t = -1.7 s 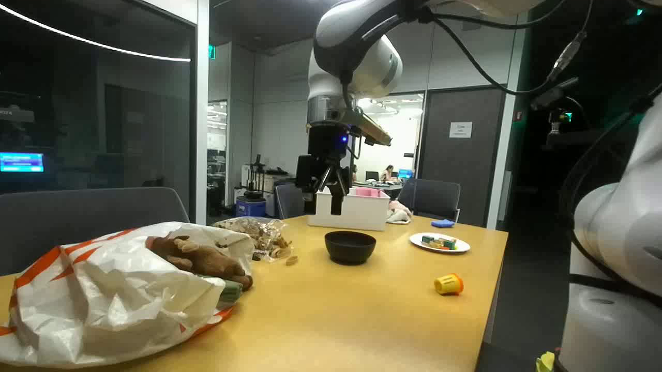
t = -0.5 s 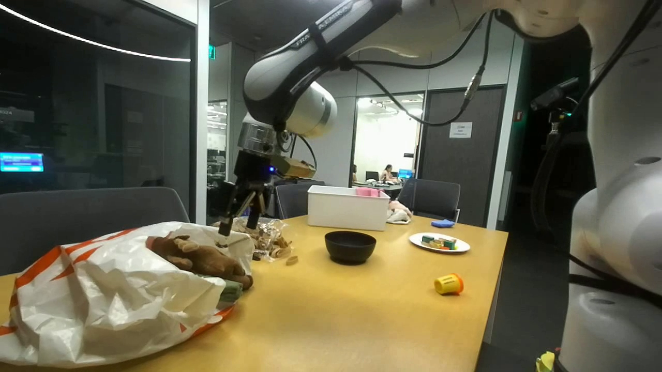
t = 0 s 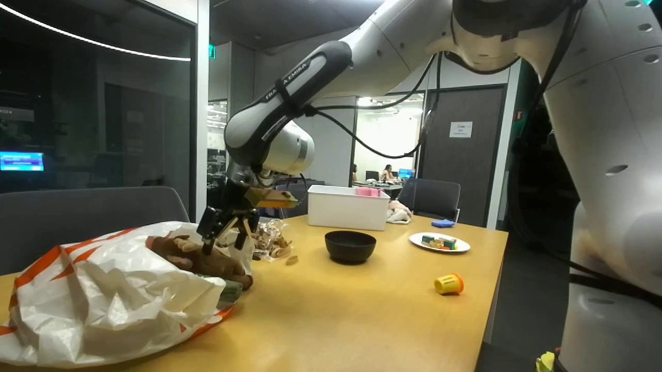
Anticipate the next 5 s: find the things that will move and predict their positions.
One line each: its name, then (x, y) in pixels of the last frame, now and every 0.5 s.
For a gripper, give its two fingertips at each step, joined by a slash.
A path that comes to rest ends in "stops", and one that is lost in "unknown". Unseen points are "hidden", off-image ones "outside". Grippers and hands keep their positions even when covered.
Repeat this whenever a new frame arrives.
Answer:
brown plush animal: (201, 260) (203, 261) (201, 252) (203, 238) (266, 198) (340, 230) (355, 262) (348, 296) stops
gripper: (237, 248)/(207, 254) (225, 270)/(198, 272) (214, 267)/(205, 267) (206, 246)/(201, 244) (276, 202)/(271, 199) (345, 234)/(340, 233) (371, 250)/(356, 252) (339, 240)/(310, 244) (273, 234)/(245, 243) (236, 258)/(210, 268) (190, 274)/(159, 286)

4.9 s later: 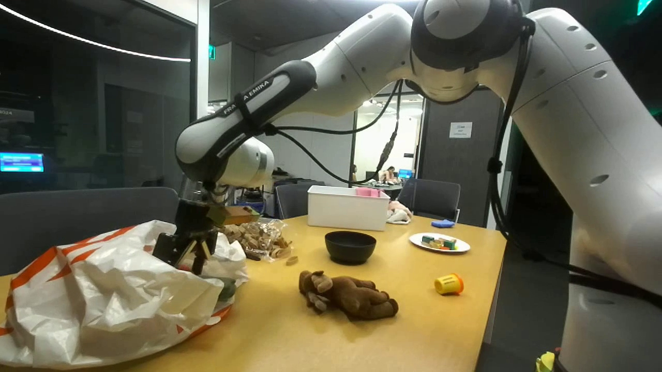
white and orange plastic bag: (119, 295) (119, 293) (124, 290) (152, 282) (181, 274) stops
red plush vegetable with green leaves: (204, 287) (204, 287) (207, 282) (225, 254) (242, 225) (286, 243) (329, 261) (346, 269) stops
gripper: (196, 274)/(165, 285) (189, 288)/(170, 298) (195, 284)/(188, 287) (246, 265)/(241, 266) (247, 226)/(241, 226) (306, 216)/(300, 215) (350, 254)/(342, 254) (345, 257)/(322, 254) (293, 230)/(267, 226) (256, 245)/(230, 244) (221, 266)/(196, 265)

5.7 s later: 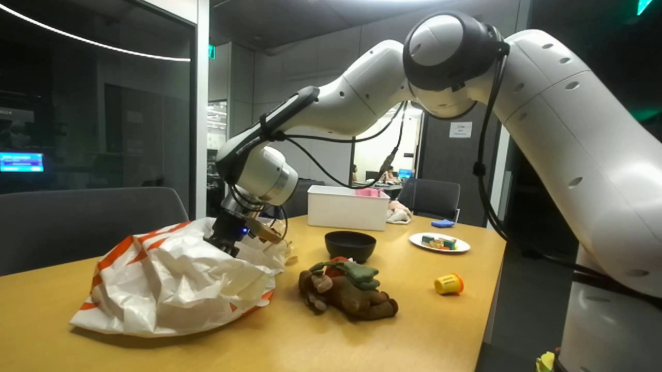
white and orange plastic bag: (182, 278) (189, 277) (210, 268) (239, 258) (246, 262) (246, 265) (245, 264) (244, 263) (243, 263) (240, 265) (237, 266)
gripper: (208, 284)/(191, 285) (204, 283)/(189, 284) (225, 260)/(210, 259) (258, 238)/(239, 234) (277, 250)/(257, 249) (275, 262)/(261, 272) (265, 272)/(258, 279) (250, 265)/(249, 266) (244, 258)/(239, 264) (235, 261)/(219, 272) (247, 281)/(231, 294)

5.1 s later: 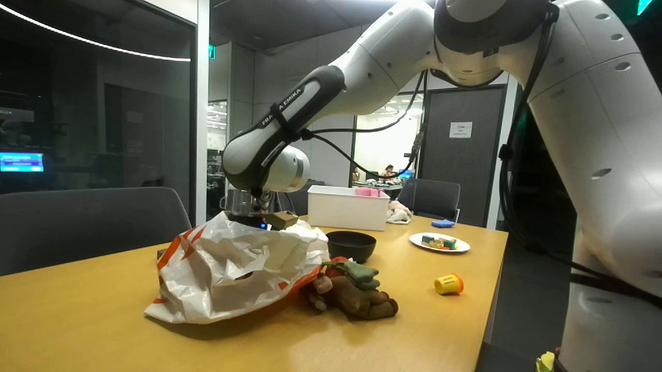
white and orange plastic bag: (237, 267) (234, 266) (231, 266) (228, 266) (218, 277) (211, 279) stops
gripper: (247, 284)/(232, 297) (240, 288)/(234, 293) (231, 278)/(231, 279) (229, 281)/(218, 289) (210, 301)/(189, 313) (199, 307)/(187, 315) (195, 302)/(185, 310) (201, 276)/(192, 285) (237, 251)/(227, 258) (270, 221)/(259, 228) (323, 195)/(311, 200)

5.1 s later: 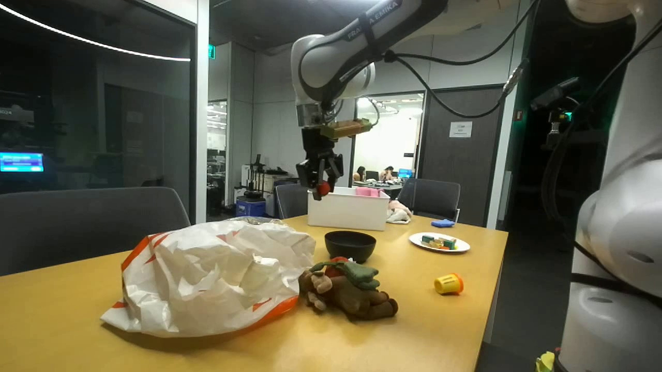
small red toy fruit: (323, 189) hidden hidden hidden (338, 246) stops
gripper: (330, 195)/(318, 200) (361, 211)/(349, 217) (366, 218)/(354, 224) (361, 219)/(341, 227) (326, 219)/(300, 222) (293, 229)/(265, 229) (286, 252)/(263, 257) (241, 263)/(221, 273) (211, 267)/(192, 281) (202, 274)/(188, 289) (193, 280)/(184, 292)

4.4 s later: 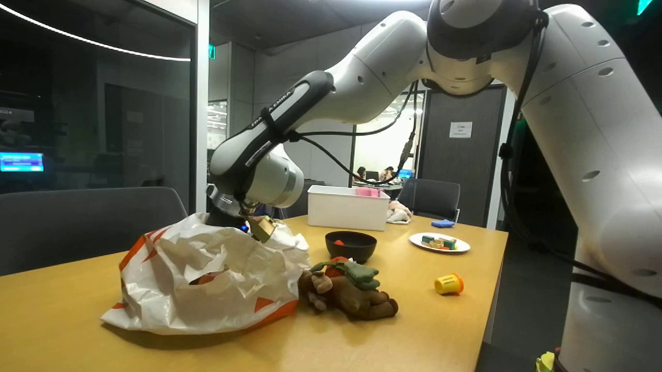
white and orange plastic bag: (208, 276) (205, 275) (202, 274) (201, 273) (228, 269) (236, 266) (239, 267) stops
orange fruit: (206, 283) hidden hidden hidden (248, 234) (269, 219) (260, 196) (250, 172) (264, 168) (305, 168) (347, 178)
gripper: (205, 272)/(190, 287) (193, 280)/(184, 293) (193, 274)/(185, 285) (226, 252)/(215, 259) (267, 238)/(251, 240) (293, 221)/(273, 213) (302, 213)/(279, 196) (275, 182)/(257, 154) (276, 183)/(259, 157) (323, 177)/(306, 161) (367, 184)/(350, 176)

